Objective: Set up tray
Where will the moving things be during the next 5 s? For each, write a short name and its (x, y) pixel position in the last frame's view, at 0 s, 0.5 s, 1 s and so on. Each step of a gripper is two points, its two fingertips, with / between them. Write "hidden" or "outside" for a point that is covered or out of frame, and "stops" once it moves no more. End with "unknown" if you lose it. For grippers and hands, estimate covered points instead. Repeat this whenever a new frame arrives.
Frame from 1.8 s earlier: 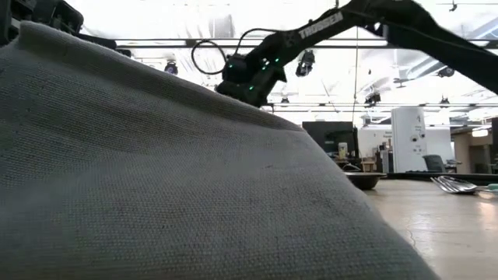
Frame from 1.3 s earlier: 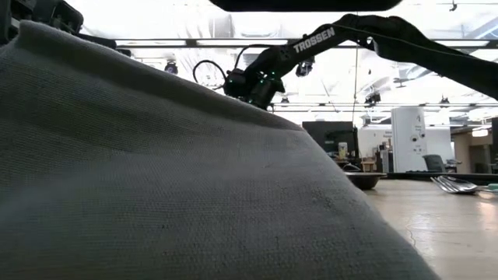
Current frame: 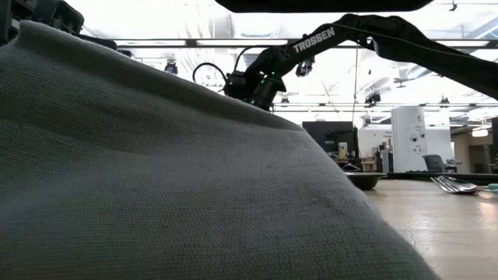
robot's right gripper: (231, 157)/(231, 157) (229, 155)/(231, 157) (229, 131)/(232, 135) (257, 114)/(259, 120) (240, 69)/(238, 77) (263, 30)/(256, 42) (270, 66)/(268, 71) (265, 123)/(266, 128) (251, 135)/(253, 141) (253, 136)/(256, 143) (257, 147)/(260, 153)

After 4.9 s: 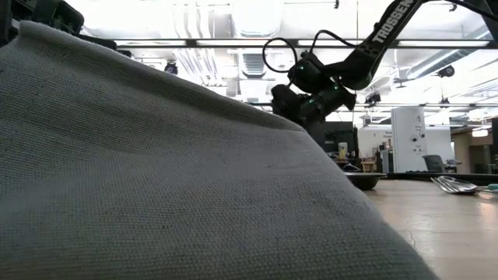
robot's right gripper: (257, 144)/(260, 150) (255, 149)/(259, 155) (248, 141)/(251, 148) (247, 139)/(250, 145) (251, 136)/(253, 144) (251, 137)/(252, 145) (249, 138)/(251, 145) (247, 134)/(248, 141) (251, 136)/(252, 145) (237, 155)/(238, 163) (238, 150)/(239, 158)

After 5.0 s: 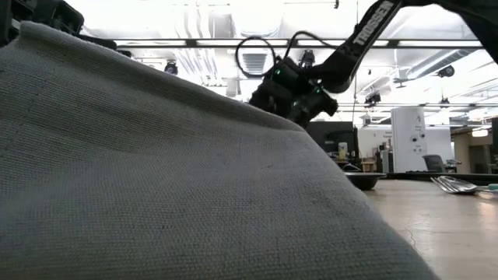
robot's right gripper: (238, 150)/(239, 158) (244, 136)/(245, 145) (256, 114)/(255, 123) (266, 74)/(262, 86) (295, 69)/(290, 84) (318, 44)/(307, 62) outside outside outside/(238, 16) (226, 59)/(191, 94) (235, 26)/(183, 84)

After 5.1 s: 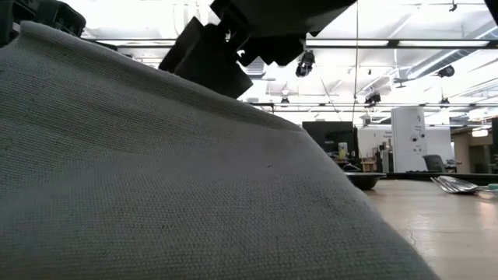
gray cloth napkin: (175, 179) (175, 179) (182, 170) (214, 170) (245, 156) (296, 128) (314, 129) (316, 121) (317, 129) (320, 137) (325, 138)
robot's right gripper: (234, 21)/(179, 81) (175, 70)/(133, 129) (223, 126)/(221, 128) (235, 152)/(235, 152) (253, 121)/(253, 121) (299, 60)/(299, 60) (303, 64)/(303, 64) (302, 88)/(302, 88) (323, 97)/(323, 97) (333, 106)/(333, 106) (339, 109)/(338, 109)

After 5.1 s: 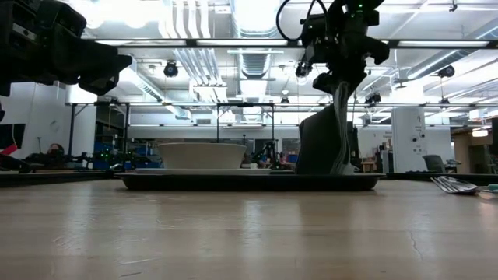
gray cloth napkin: (326, 138) (329, 140) (358, 149) (350, 164) (350, 164) (350, 164) (350, 165) (350, 166) (350, 166) (342, 158) (316, 147)
robot's right gripper: (338, 108)/(337, 109) (352, 106)/(343, 112) (349, 93)/(339, 99) (348, 101)/(337, 111) (341, 117)/(325, 122) (332, 127)/(319, 123) (334, 148)/(323, 139) (330, 147)/(320, 140) (330, 162)/(321, 152) (333, 150)/(333, 150) (303, 122)/(303, 122)

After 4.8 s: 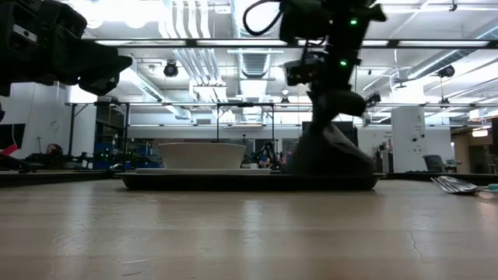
gray cloth napkin: (328, 154) (298, 137) (299, 132) (302, 135) (324, 151) (338, 156) (342, 156) (355, 159) (361, 162) stops
robot's right gripper: (314, 133)/(314, 133) (293, 102)/(293, 102) (294, 91)/(294, 91) (298, 101)/(298, 101) (320, 133)/(320, 132) (343, 138)/(343, 138) (346, 138)/(346, 138) (358, 131)/(353, 133) (339, 140)/(331, 142) (345, 166)/(337, 167) (329, 184)/(323, 185)

